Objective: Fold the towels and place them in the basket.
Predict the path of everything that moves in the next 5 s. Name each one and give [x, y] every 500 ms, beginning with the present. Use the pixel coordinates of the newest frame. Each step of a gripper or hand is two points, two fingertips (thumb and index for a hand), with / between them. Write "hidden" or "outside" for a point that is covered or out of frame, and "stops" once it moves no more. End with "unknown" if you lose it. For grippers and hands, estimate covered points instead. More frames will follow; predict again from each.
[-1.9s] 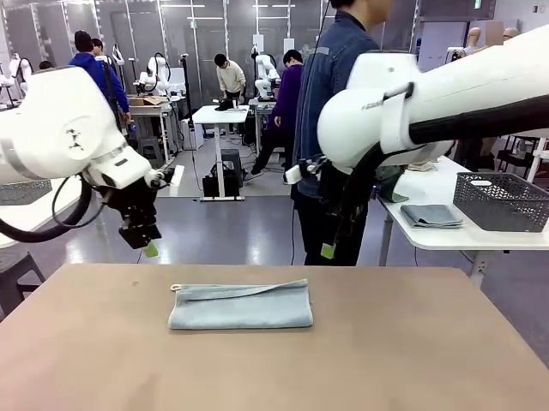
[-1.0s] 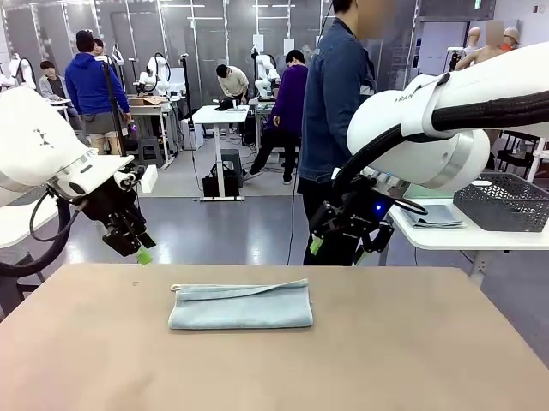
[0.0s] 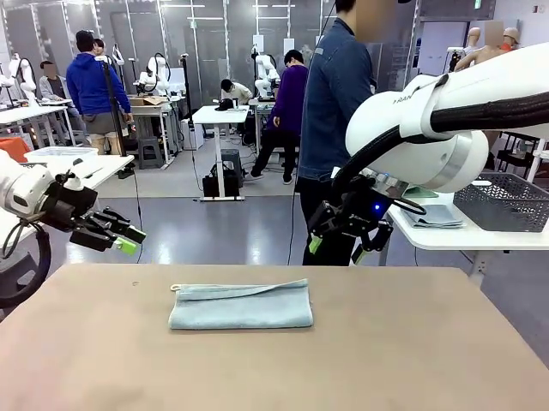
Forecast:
light blue towel: [241, 306] [241, 306] [241, 306] [241, 306] [241, 306] [241, 306] [241, 306] [241, 306] [242, 306] [253, 307] [277, 308]
stack of green towels: [410, 185] hidden hidden [408, 164] [410, 164] [410, 164] [410, 164] [410, 164] [409, 165] [409, 167] [411, 169]
robot's right gripper: [352, 262]/[312, 250] [338, 266]/[299, 259] [334, 296]/[296, 292] [327, 302]/[290, 300] [327, 306]/[292, 304] [322, 308]/[294, 306] [318, 308]/[294, 307] [311, 309]/[296, 308] [303, 308]/[303, 308] [306, 308]/[305, 308] [341, 305]/[339, 305]

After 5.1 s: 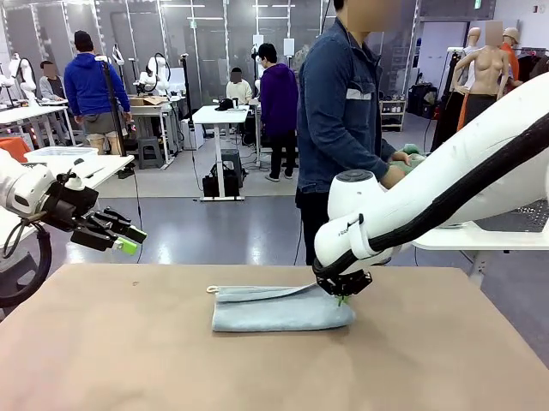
light blue towel: [282, 308] [272, 306] [262, 305] [250, 305] [247, 306] stops
stack of green towels: [412, 170] [423, 193] [432, 212] [432, 212] hidden hidden hidden [432, 212] stops
hand on the left: [407, 174]/[409, 181] [421, 195]/[425, 203] [422, 215]/[425, 223] [364, 230]/[361, 237] [360, 227]/[355, 234] [356, 234]/[355, 239] [350, 244]/[353, 248] [350, 250]/[356, 253] outside outside outside
robot's right gripper: [344, 303]/[342, 303] [329, 279]/[328, 279] [287, 270]/[285, 270] [245, 283]/[243, 284] [232, 294]/[231, 294] [233, 296]/[216, 296] [242, 280]/[215, 279] [286, 269]/[255, 261] [298, 278]/[267, 269] stops

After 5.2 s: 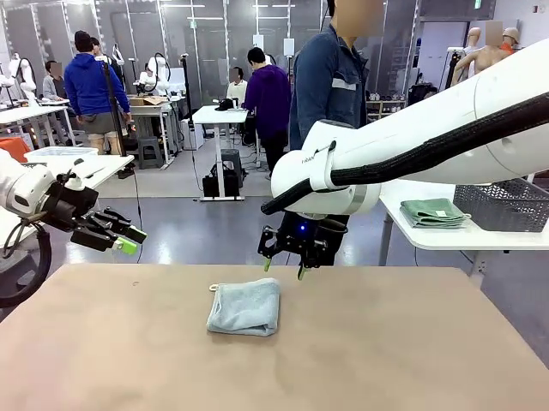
light blue towel: [244, 307] [244, 307] [244, 307] [244, 307] [244, 308] [244, 308] [244, 308] [248, 307] [306, 303] [363, 298] [411, 294]
green towel: hidden [414, 127] [393, 146] [356, 176] [306, 201] [279, 221] [273, 231] [283, 245] [276, 252] [269, 258] [260, 264]
hand on the left: outside outside [390, 134]/[395, 141] [360, 146]/[364, 153] [307, 161]/[308, 167] [258, 183]/[259, 190] [253, 192]/[253, 199] [262, 206]/[261, 213] [260, 213]/[260, 220] [259, 220]/[258, 227] [252, 225]/[252, 232]
hand on the right: outside [409, 97]/[414, 96] [392, 111]/[398, 114] [360, 138]/[365, 144] [325, 167]/[329, 173] [305, 184]/[309, 191] [307, 189]/[311, 197] outside outside outside [285, 230]/[288, 238]
robot's right gripper: [298, 278]/[267, 269] [295, 289]/[266, 279] [292, 301]/[263, 291] [290, 307]/[262, 296] [280, 310]/[264, 304] [273, 307]/[269, 306] [272, 307]/[270, 306] [277, 303]/[276, 303] [337, 293]/[336, 292] [391, 286]/[390, 286] [440, 291]/[438, 290]

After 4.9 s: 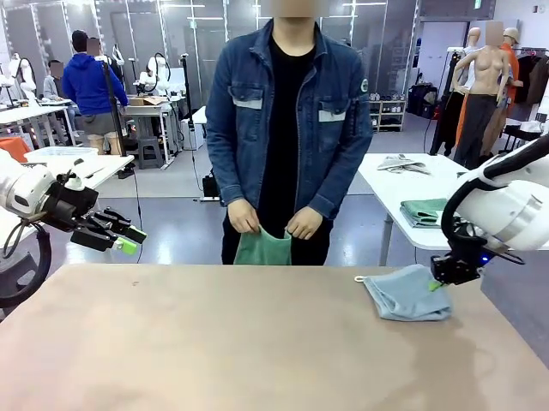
light blue towel: [409, 295] [420, 293] stops
green towel: [263, 264] [244, 264] [237, 276] [242, 276] [250, 278] [258, 276] [263, 263] [266, 258] [262, 291] [257, 324] [255, 337]
hand on the left: [257, 225]/[257, 232] [228, 226]/[228, 233] [203, 244]/[199, 252] [201, 241]/[198, 249] [209, 242]/[206, 249] [217, 239]/[214, 245] [221, 222]/[219, 229] [223, 214]/[221, 222] [217, 238]/[214, 250] [211, 262]/[206, 279] [208, 268]/[202, 284]
hand on the right: [287, 228]/[290, 235] [276, 237]/[278, 247] [278, 243]/[280, 249] [284, 240]/[282, 247] [291, 245]/[291, 251] [298, 245]/[300, 251] [303, 224]/[305, 232] [308, 213]/[309, 222] [311, 240]/[311, 251] [315, 267]/[312, 280] [318, 269]/[321, 281]
robot's right gripper: [433, 290]/[432, 289] [450, 289]/[442, 286] [465, 280]/[442, 275] [471, 220]/[440, 218] [480, 179]/[443, 179] [485, 181]/[447, 182] stops

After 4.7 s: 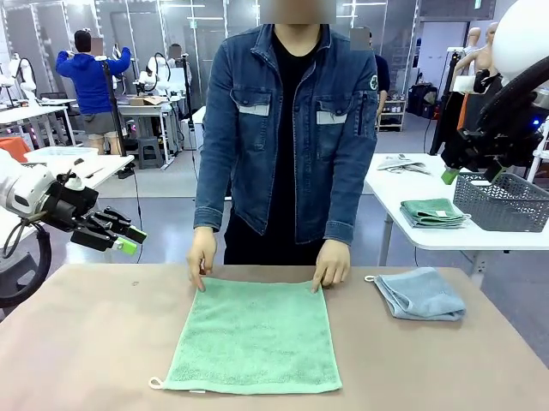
hand on the left: [208, 271]/[203, 290] [208, 265]/[201, 279] [193, 260]/[188, 269] [221, 260]/[214, 270] [255, 256]/[248, 264] [326, 215]/[318, 222] [343, 216]/[339, 224] outside outside [369, 186]/[360, 190] [390, 166]/[386, 171]
hand on the right: [317, 278]/[313, 292] [319, 262]/[326, 274] [315, 229]/[323, 237] [309, 229]/[314, 237] [315, 213]/[317, 219] outside outside outside [381, 161]/[387, 162] [379, 160]/[386, 161] outside
robot's left gripper: [136, 251]/[145, 239] [136, 251]/[145, 239] [149, 257]/[158, 245] [190, 322]/[196, 304] [193, 352]/[199, 328] [187, 358]/[193, 333] [183, 363]/[189, 338] [183, 363]/[189, 338] [169, 371]/[177, 342] [147, 384]/[159, 352] [137, 397]/[153, 364]
robot's right gripper: [485, 181]/[447, 181] [485, 181]/[447, 181] [457, 180]/[424, 186] [398, 239]/[388, 264] [384, 329]/[390, 365] [353, 369]/[361, 409] [347, 372]/outside [347, 372]/outside [331, 375]/outside [336, 380]/outside [335, 379]/outside

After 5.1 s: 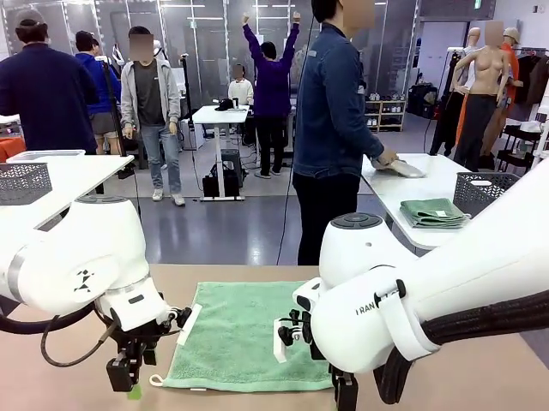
light gray towel: [399, 168] [392, 171] [389, 158] [400, 162] [428, 148] [424, 160] [412, 178] [410, 181] [410, 181] [409, 182] [411, 177]
hand on the left: [397, 159]/[395, 165] [399, 163]/[399, 169] [404, 181]/[403, 189] [426, 157]/[424, 168] [444, 135]/[445, 145] [435, 144]/[435, 154] [420, 161]/[416, 171] [421, 171]/[422, 179] [427, 180]/[433, 184] [407, 185]/[415, 192] [393, 198]/[391, 205]
hand on the right: outside [379, 137]/[384, 136] [390, 131]/[398, 129] [399, 137]/[406, 136] [409, 123]/[417, 123] outside outside outside outside outside outside
robot's left gripper: [136, 398]/[153, 366] [135, 398]/[152, 366] [138, 399]/[155, 366] [153, 401]/[168, 367] [163, 401]/[175, 367] [165, 402]/[177, 368] [165, 399]/[176, 366] [167, 394]/[176, 368] [168, 393]/[176, 368] [167, 393]/[174, 372] [169, 385]/[172, 377]
robot's right gripper: [334, 379]/outside [334, 379]/outside [333, 378]/outside [330, 375]/outside [329, 372]/outside [332, 370]/[335, 409] [330, 371]/[333, 409] [332, 376]/[334, 407] [333, 376]/[335, 407] [333, 379]/[335, 405] [333, 384]/[334, 396]

